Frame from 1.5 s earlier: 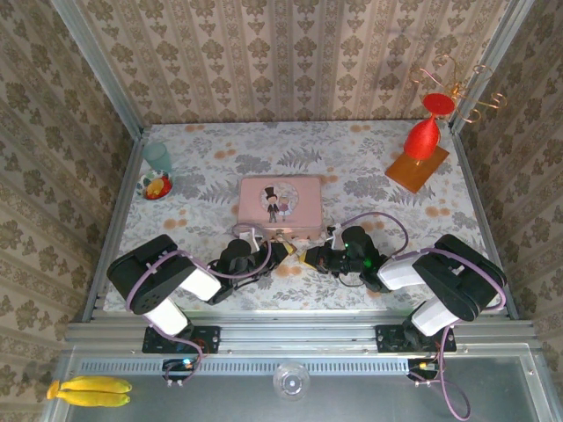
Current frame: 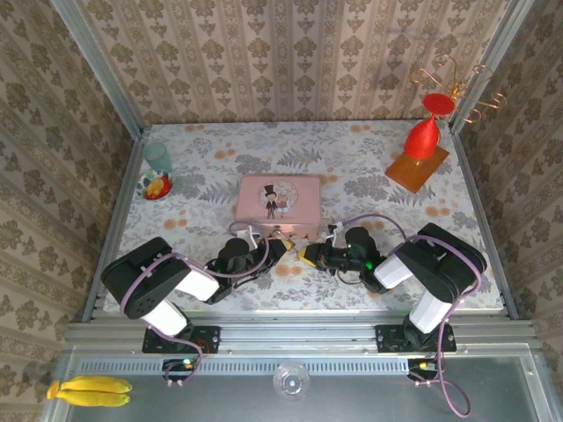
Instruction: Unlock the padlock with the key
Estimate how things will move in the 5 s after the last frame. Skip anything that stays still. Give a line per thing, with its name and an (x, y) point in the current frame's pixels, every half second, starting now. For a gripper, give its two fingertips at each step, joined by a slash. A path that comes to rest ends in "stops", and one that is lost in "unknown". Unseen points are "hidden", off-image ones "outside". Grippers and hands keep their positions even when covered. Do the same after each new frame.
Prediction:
robot's right gripper: (300, 253)/(301, 254) (302, 251)/(303, 251) (303, 249)/(304, 250) (301, 250)/(301, 250) (301, 250)/(301, 250) (300, 248)/(300, 249) (300, 247)/(300, 247) (301, 246)/(305, 252) (305, 245)/(314, 244) (309, 268)/(317, 260) (304, 268)/(311, 259)

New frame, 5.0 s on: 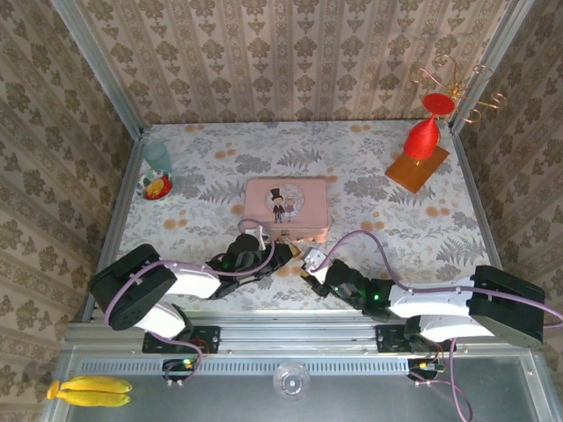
pink tin box: (287, 209) (287, 210) (287, 211) (287, 212) (287, 212) (286, 213) (283, 212) (279, 212) (275, 213) (275, 211) (279, 209)
brass padlock: (291, 247) (291, 248) (290, 248) (289, 249) (289, 249) (289, 249) (282, 252) (274, 253) (265, 252) (258, 250) hidden
small key: (301, 258) (299, 260) (298, 261) (296, 262) (296, 262) (294, 263) (286, 266) (277, 267) (269, 268) hidden hidden
robot's left gripper: (294, 251)/(295, 251) (296, 252)/(296, 251) (296, 252)/(296, 252) (295, 254)/(295, 254) (294, 253)/(295, 253) (292, 256)/(293, 255) (285, 255)/(286, 254) (278, 258)/(278, 258) (263, 258)/(264, 258) (256, 253)/(257, 253) (258, 249)/(264, 250)
robot's right gripper: (304, 268)/(311, 259) (301, 266)/(307, 258) (301, 263)/(307, 257) (299, 263)/(304, 257) (298, 260)/(301, 257) (297, 263)/(298, 262) (287, 266)/(288, 266) (280, 270)/(282, 270) (290, 265)/(303, 262) stops

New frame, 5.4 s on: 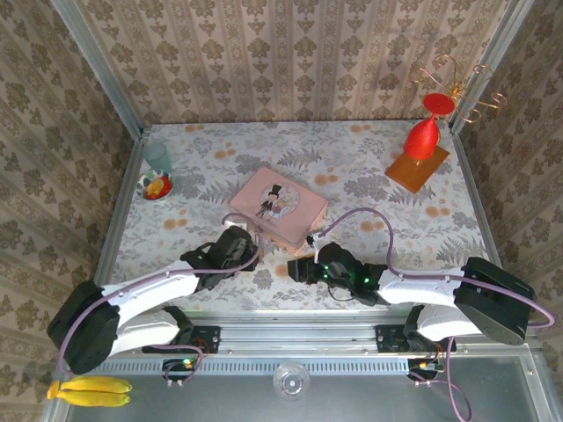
pink tin box: (279, 209) (279, 209) (278, 207) (283, 200) (284, 200) (284, 200) (285, 199) (285, 199) (294, 201) (297, 201) (299, 202)
brass padlock: (259, 245) (259, 245) (259, 244) (268, 238) (268, 237) (269, 237) (269, 237) (272, 237) (288, 241) (295, 241) hidden
robot's left gripper: (245, 251)/(255, 251) (217, 223)/(235, 222) (203, 216)/(225, 212) (201, 216)/(223, 213) (209, 212)/(230, 208) (214, 203)/(235, 200) (224, 201)/(244, 198) (224, 200)/(244, 197) (239, 199)/(259, 197) (246, 202)/(264, 201) (249, 210)/(267, 210)
robot's right gripper: (289, 263)/(302, 259) (266, 268)/(279, 264) (276, 254)/(291, 252) (288, 241)/(302, 241) (273, 250)/(285, 249) (265, 244)/(276, 245) (263, 243)/(272, 243) (274, 245)/(276, 245) (290, 249)/(292, 249) (296, 249)/(298, 249) (309, 248)/(311, 248)

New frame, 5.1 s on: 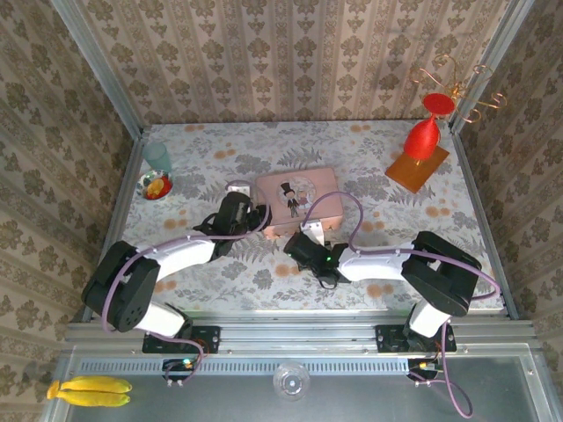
brass padlock: hidden hidden hidden (318, 231) (319, 228) (319, 227) (318, 226) (319, 224) (319, 222) stops
robot's left gripper: (249, 211)/(266, 211) (249, 215)/(266, 213) (249, 216)/(266, 213) (259, 222)/(276, 221) (262, 225)/(279, 223) stops
robot's right gripper: (310, 248)/(312, 248) (309, 248)/(313, 247) (311, 247)/(314, 247) (319, 242)/(322, 242) (318, 238)/(320, 238) (317, 237)/(319, 238) (315, 235)/(317, 236) (315, 233)/(317, 234) (316, 233)/(317, 234) (317, 229)/(319, 230) (317, 227)/(319, 229)

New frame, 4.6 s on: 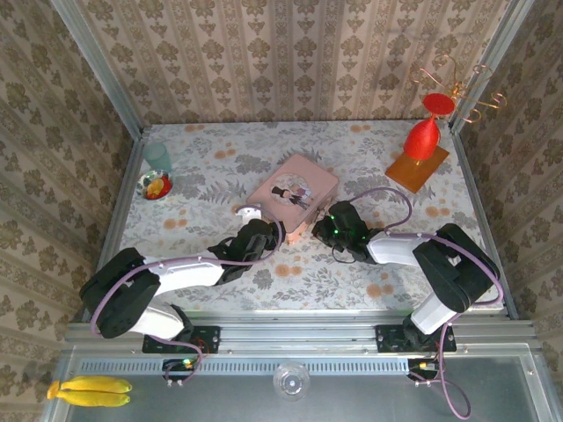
brass padlock: (320, 220) (321, 218) (323, 216) (324, 215) (328, 213) (334, 211) (338, 219) (342, 229) (347, 238) (352, 248) (351, 258)
robot's left gripper: (261, 227)/(278, 225) (262, 227)/(279, 225) (262, 227)/(279, 225) (262, 227)/(279, 224) (263, 227)/(280, 225) (252, 246)/(269, 245) (250, 230)/(271, 230) (255, 221)/(276, 221) (238, 229)/(259, 231) (216, 237)/(238, 241) (214, 239)/(236, 243)
robot's right gripper: (317, 229)/(319, 230) (317, 227)/(319, 229) (319, 224)/(320, 226) (322, 215)/(323, 217) (326, 218)/(328, 219) (334, 219)/(336, 220) (335, 225)/(340, 227) (340, 225)/(341, 225) (349, 231)/(351, 231) (353, 253)/(354, 254) (351, 264)/(352, 264)

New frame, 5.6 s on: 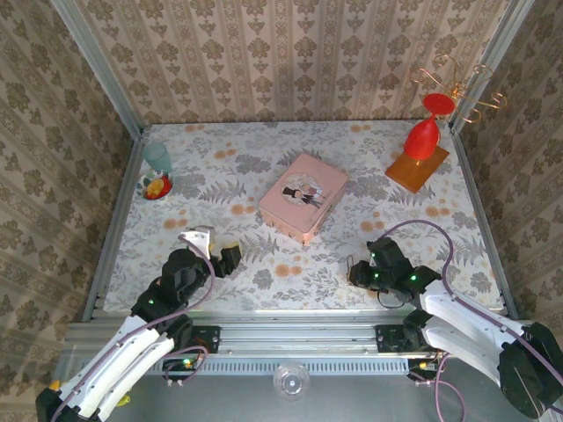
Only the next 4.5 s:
robot's left gripper: (215, 239)/(237, 244) (214, 239)/(237, 244) (207, 236)/(231, 236) (188, 204)/(220, 201) (182, 203)/(217, 207) (165, 213)/(198, 213) (175, 207)/(206, 209) (163, 199)/(194, 197) stops
robot's right gripper: (351, 275)/(354, 276) (354, 277)/(361, 279) (347, 258)/(359, 261) (350, 221)/(379, 226) (364, 224)/(397, 220) (371, 223)/(406, 218) (382, 216)/(416, 214) (376, 202)/(407, 200) (379, 192)/(410, 194) (380, 193)/(411, 195)

